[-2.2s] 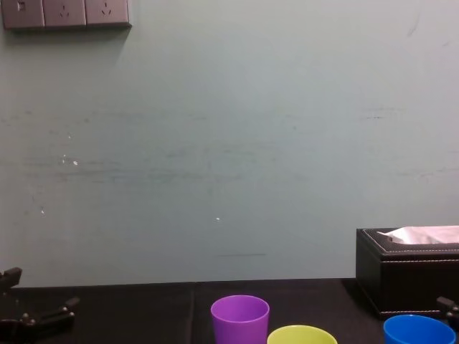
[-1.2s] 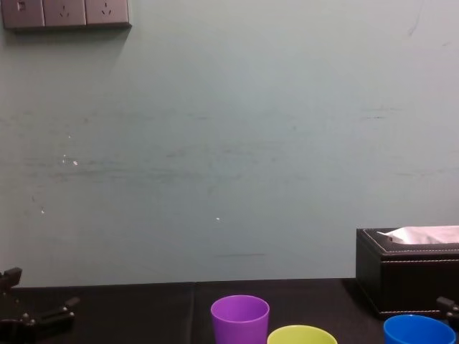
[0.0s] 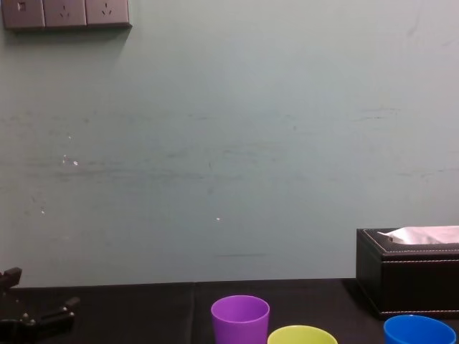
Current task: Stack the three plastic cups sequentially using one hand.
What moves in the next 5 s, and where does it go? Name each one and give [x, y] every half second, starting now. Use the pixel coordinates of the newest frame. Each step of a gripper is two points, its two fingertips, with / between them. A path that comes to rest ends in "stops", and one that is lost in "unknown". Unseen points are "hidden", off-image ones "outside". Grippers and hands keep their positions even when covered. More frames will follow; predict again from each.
blue plastic cup: [417, 343] [417, 343] [417, 343] [417, 343] [414, 343] [415, 343] [416, 343] [417, 343] [417, 343] [416, 343] [414, 321]

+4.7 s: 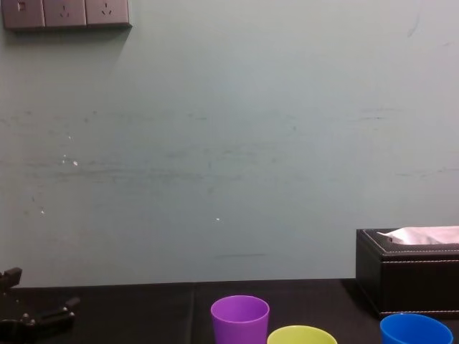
blue plastic cup: [415, 343] [413, 305] [364, 258] [287, 236] [251, 241] [239, 252] [237, 262] [237, 267] [237, 270] [239, 276] [238, 281]
right gripper: outside [391, 300]/[426, 282] [343, 258]/[377, 242] [267, 237]/[299, 222] [231, 243]/[262, 227] [219, 253]/[251, 237] [217, 263]/[249, 247] [218, 267]/[249, 251] [217, 271]/[248, 254] [219, 277]/[251, 260] [218, 282]/[250, 264]

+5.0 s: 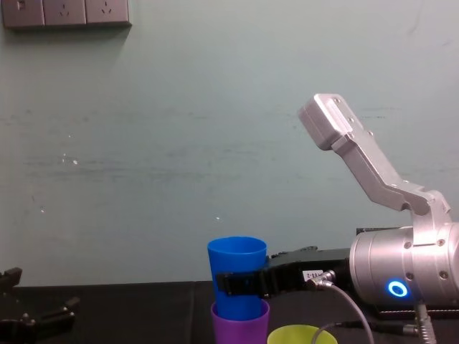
blue plastic cup: [238, 281] [240, 327] stops
right gripper: [218, 282]/[250, 264] [212, 284]/[262, 261] [228, 272]/[279, 249] [244, 260]/[296, 238] outside outside outside outside outside outside outside

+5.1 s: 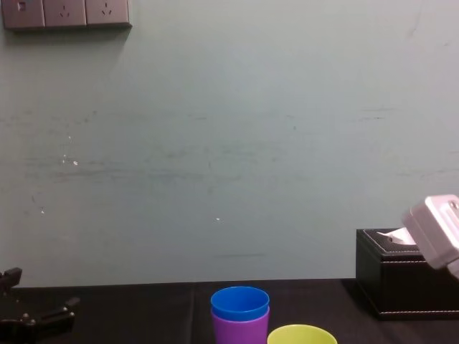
yellow-green plastic cup: [302, 343] [302, 343] [302, 343] [302, 343] [302, 343] [304, 343] [305, 343] [308, 330] [302, 286] [282, 245] [264, 237]
right gripper: outside outside outside outside outside outside outside outside [275, 304]/[312, 285] [254, 259]/[291, 242] [236, 249]/[273, 234]

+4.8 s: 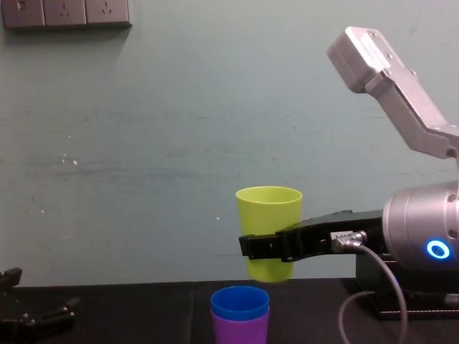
yellow-green plastic cup: [270, 233] [256, 242] [242, 252] [240, 261] [241, 262] [241, 279] [240, 301] [240, 317] stops
right gripper: [242, 246]/[278, 230] [229, 255]/[264, 239] [216, 264]/[250, 248] [214, 273]/[249, 257] [215, 274]/[250, 258] [213, 278]/[253, 261] [210, 283]/[256, 264] [208, 286]/[260, 266] [220, 278]/[276, 259] [275, 266]/[341, 251] [320, 271]/[390, 259]

